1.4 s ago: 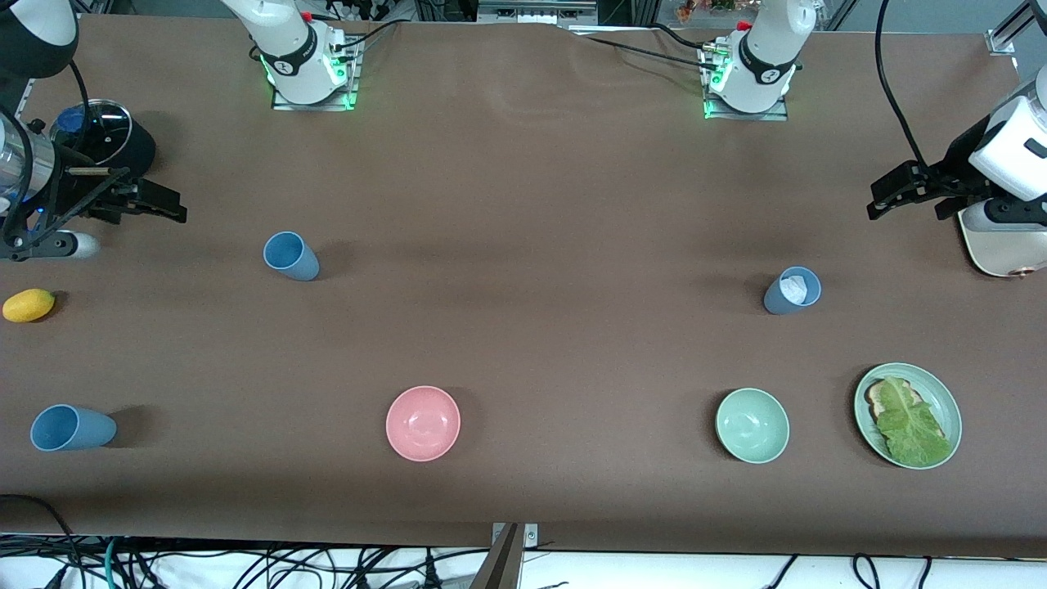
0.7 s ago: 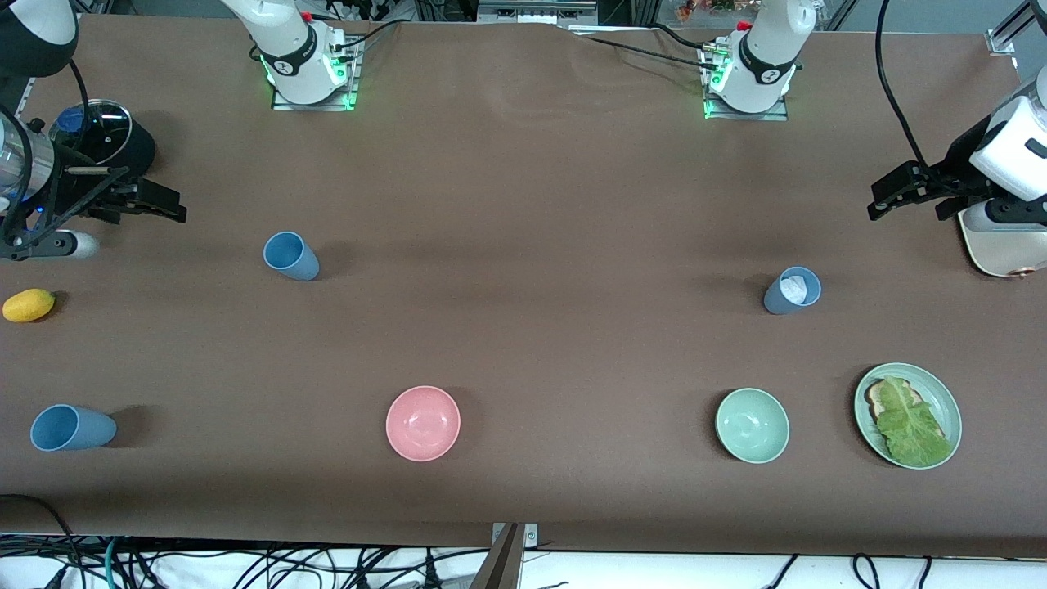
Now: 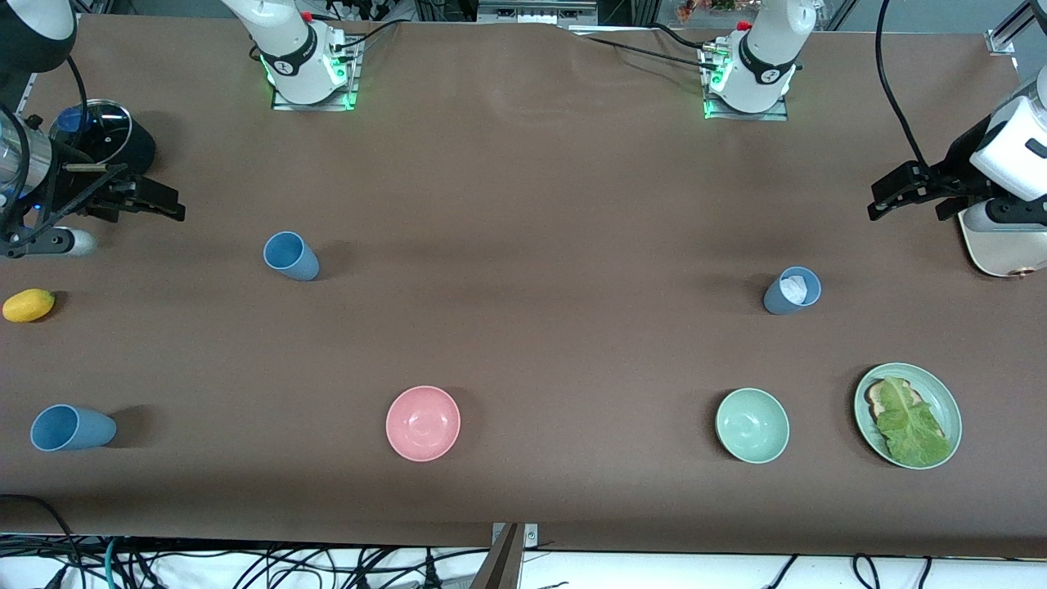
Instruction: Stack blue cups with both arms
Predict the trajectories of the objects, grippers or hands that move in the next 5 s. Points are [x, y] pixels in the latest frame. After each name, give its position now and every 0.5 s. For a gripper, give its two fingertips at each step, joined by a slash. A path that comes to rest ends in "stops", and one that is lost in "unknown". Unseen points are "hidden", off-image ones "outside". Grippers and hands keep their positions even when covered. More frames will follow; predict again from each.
robot's left gripper: [872, 214]/[935, 214] [872, 214]/[935, 214] [872, 214]/[935, 214] [872, 215]/[934, 214] [870, 217]/[932, 216] [870, 218]/[932, 217] [860, 238]/[920, 234] [803, 279]/[854, 274] [756, 282]/[802, 278] [749, 283]/[793, 279] [754, 283]/[779, 280]
robot's right gripper: [119, 216]/[179, 214] [119, 216]/[180, 214] [121, 215]/[181, 214] [119, 214]/[180, 214] [124, 215]/[185, 214] [161, 231]/[216, 231] [194, 236]/[245, 236] [221, 242]/[267, 242] [236, 250]/[280, 250] [245, 246]/[287, 247] [251, 248]/[287, 248]

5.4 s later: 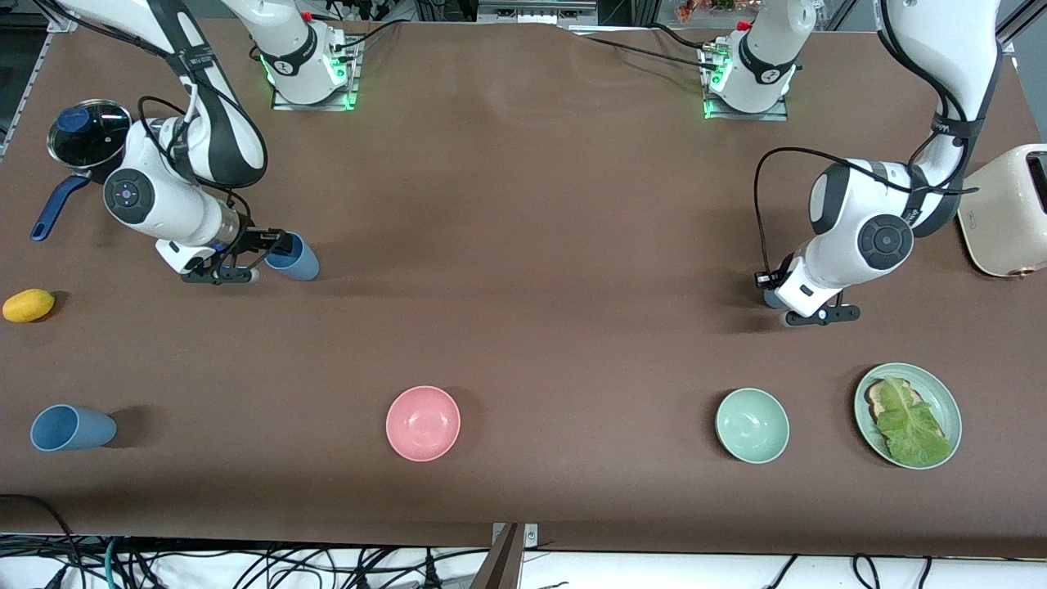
blue cup: [291, 255] [291, 255] [291, 255] [291, 255] [291, 255] [294, 252] [294, 250] [290, 253] [282, 257] [304, 258] [390, 250]
blue cup with white inside: [788, 286] hidden hidden hidden hidden hidden hidden hidden hidden [568, 276] [568, 276]
robot's left gripper: [770, 285]/[771, 284] [771, 286]/[771, 286] [774, 294]/[774, 294] [719, 290]/[720, 290] [619, 272]/[620, 272] [590, 271]/[591, 271] [559, 268]/[559, 267] [549, 279]/[555, 277] [542, 290]/[579, 277] [605, 305]/[653, 290] [690, 316]/[739, 306]
robot's right gripper: [255, 248]/[286, 249] [260, 249]/[283, 249] [263, 249]/[281, 249] [265, 249]/[280, 249] [267, 249]/[278, 249] [270, 249]/[275, 249] [271, 249]/[274, 249] [271, 250]/[273, 250] [252, 256]/[255, 256] [267, 255]/[270, 255] [364, 248]/[367, 248]

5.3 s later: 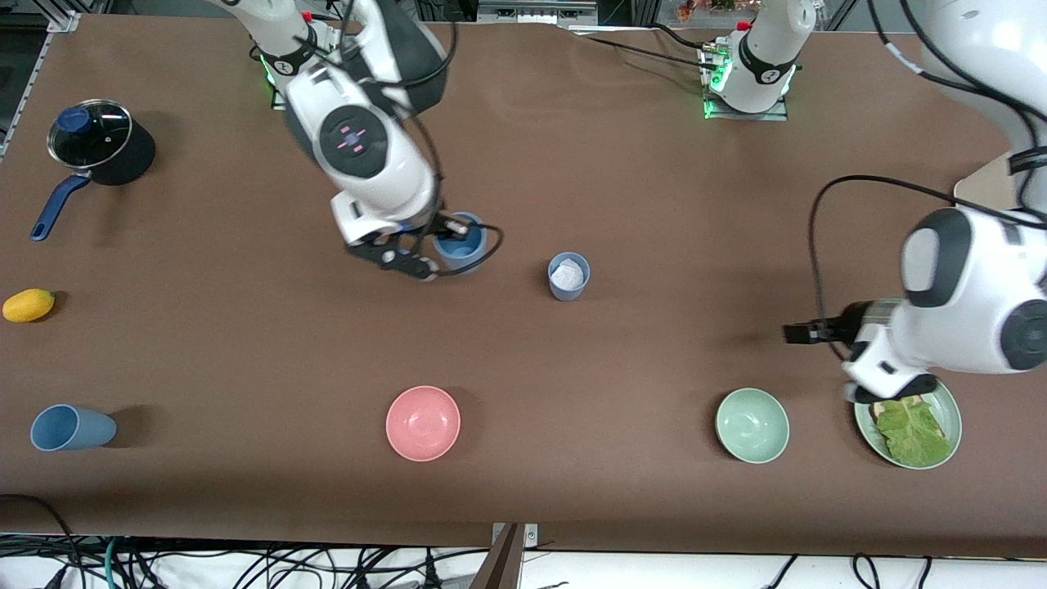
blue cup: [461, 244] [550, 237] [571, 243] [573, 252] [572, 260] stops
robot's left gripper: [786, 329]/[835, 322] [842, 327]/[891, 322] [865, 323]/[915, 318] [877, 317]/[931, 315] [862, 281]/[922, 282] [873, 232]/[937, 234] [885, 220]/[950, 222] [890, 219]/[955, 221] [890, 222]/[956, 224] [894, 223]/[959, 224] [899, 226]/[965, 227]
robot's right gripper: [439, 234]/[442, 235] [538, 218]/[540, 219] [556, 226]/[558, 228] [557, 233]/[559, 234] [554, 241]/[556, 242] [550, 238]/[562, 247] [526, 243]/[565, 269] [422, 273]/[469, 295] [297, 241]/[353, 252] [174, 184]/[233, 190] [108, 163]/[173, 167]

